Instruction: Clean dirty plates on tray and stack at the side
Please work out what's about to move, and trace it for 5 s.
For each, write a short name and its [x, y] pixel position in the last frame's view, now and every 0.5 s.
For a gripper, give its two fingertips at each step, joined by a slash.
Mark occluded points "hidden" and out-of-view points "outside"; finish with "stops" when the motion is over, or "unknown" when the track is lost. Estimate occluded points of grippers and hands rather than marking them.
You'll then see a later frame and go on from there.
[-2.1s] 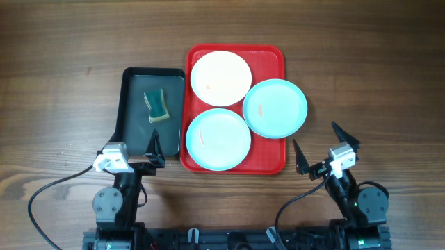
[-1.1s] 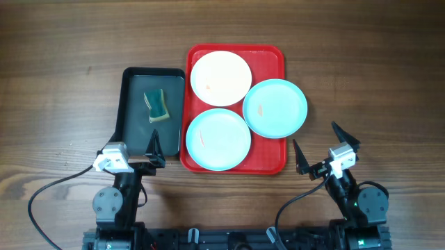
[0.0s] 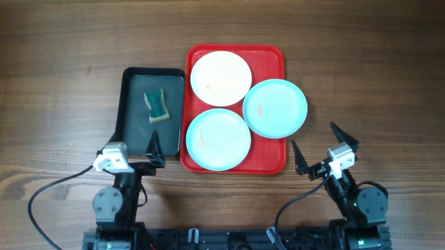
robot's left gripper: [119, 134]/[153, 131] [119, 134]/[153, 131] [119, 134]/[153, 131] [123, 133]/[157, 132] [116, 124]/[152, 118] [138, 115]/[170, 104] [139, 115]/[167, 106] [137, 110]/[157, 102] [140, 112]/[160, 104] [139, 110]/[158, 101] [134, 114]/[155, 105]
robot's right gripper: [293, 140]/[330, 123] [294, 140]/[330, 123] [291, 142]/[326, 124] [293, 139]/[327, 123] [289, 95]/[322, 87] [277, 102]/[286, 101] [252, 134]/[264, 132] [247, 136]/[255, 135] [249, 136]/[252, 136] [249, 137]/[250, 137] [248, 141]/[252, 141]

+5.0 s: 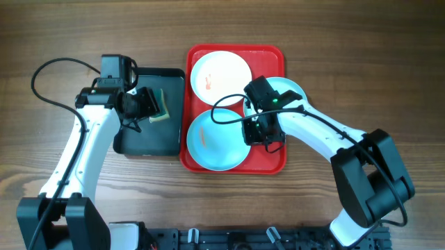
green and yellow sponge: [156, 106] [156, 106] [156, 106] [156, 106] [156, 106] [156, 106] [157, 106] [158, 106] [151, 90] [150, 93] [149, 95]
robot's left gripper: [134, 115]/[155, 106] [134, 113]/[154, 104] [134, 113]/[154, 104] [135, 116]/[156, 107] [139, 102]/[155, 95] [149, 106]/[163, 100] [156, 107]/[160, 105] [158, 106]/[158, 106] [151, 90]/[151, 90] [151, 98]/[152, 98] [146, 99]/[146, 99]

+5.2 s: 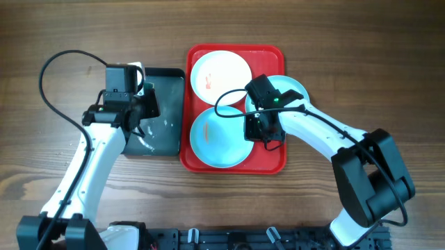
green and yellow sponge: [149, 97] [152, 102] [156, 106] [177, 109] [201, 113] [211, 118] [213, 119] [208, 124] [204, 126] [204, 127] [205, 130]
robot's left gripper: [147, 101]/[147, 101] [150, 103]/[150, 103] [154, 107]/[154, 107] [174, 110]/[174, 110] [208, 113]/[208, 113] [214, 117]/[214, 117] [214, 117]/[214, 117] [206, 119]/[206, 119] [204, 119]/[204, 119] [205, 126]/[205, 126] [205, 128]/[205, 128]

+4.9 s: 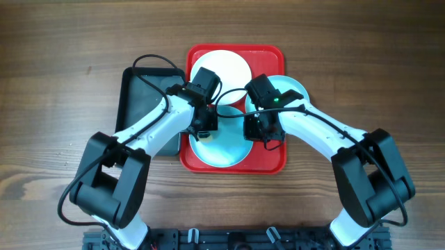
green and yellow sponge: [204, 129] [205, 130] [206, 131] [207, 131] [210, 133] [217, 137] [225, 142] [232, 146] [236, 150] [233, 145] [222, 140]
robot's left gripper: [205, 128]/[205, 128] [205, 130]/[205, 130] [208, 130]/[208, 130] [209, 131]/[209, 131] [212, 133]/[212, 133] [221, 137]/[221, 137] [229, 141]/[229, 141] [237, 147]/[237, 147] [242, 150]/[242, 150] [243, 151]/[243, 151] [219, 130]/[219, 130]

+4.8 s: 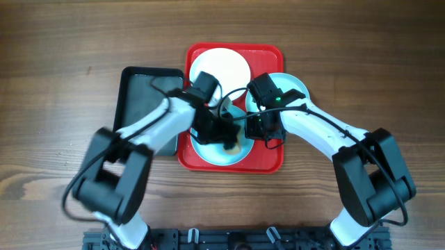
green and yellow sponge: [232, 142] [207, 136] [208, 140] [208, 140] [213, 140] [219, 140] [219, 136] [214, 129] [213, 130] [216, 136] [218, 141]
robot's left gripper: [235, 141]/[235, 141] [208, 134]/[208, 134] [207, 138]/[208, 138] [207, 138]/[207, 138] [211, 137]/[211, 137] [215, 137]/[215, 137] [231, 139]/[232, 139] [222, 130]/[222, 130] [207, 128]/[207, 128] [207, 131]/[208, 131] [221, 141]/[221, 141]

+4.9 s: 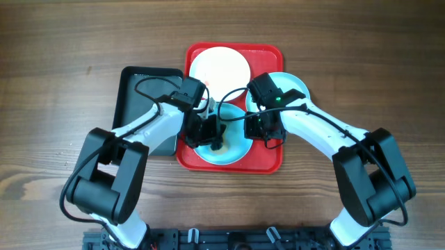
green and yellow sponge: [219, 142] [215, 140] [211, 139] [209, 125] [164, 109] [150, 111] [142, 112] [142, 113] [143, 113] [144, 116] [144, 118]
light blue plate: [221, 134] [221, 134] [220, 134] [220, 134] [220, 134] [219, 134] [220, 133] [218, 127] [207, 98] [179, 83] [158, 68]
robot's left gripper: [221, 141]/[221, 141] [208, 126]/[208, 126] [213, 138]/[214, 138] [225, 136]/[225, 136] [155, 107]/[155, 107] [136, 108]/[136, 108] [136, 108]/[137, 108] [136, 108]/[137, 108] [137, 108]/[138, 108] [139, 110]/[139, 110] [140, 115]/[140, 114]
robot's right gripper: [251, 135]/[252, 135] [250, 135]/[251, 135] [250, 135]/[251, 135] [250, 135]/[251, 135] [250, 135]/[251, 135] [250, 134]/[250, 134] [246, 131]/[252, 131] [252, 138]/[252, 138] [247, 101]/[248, 101] [209, 83]/[209, 83] [190, 69]/[190, 69]

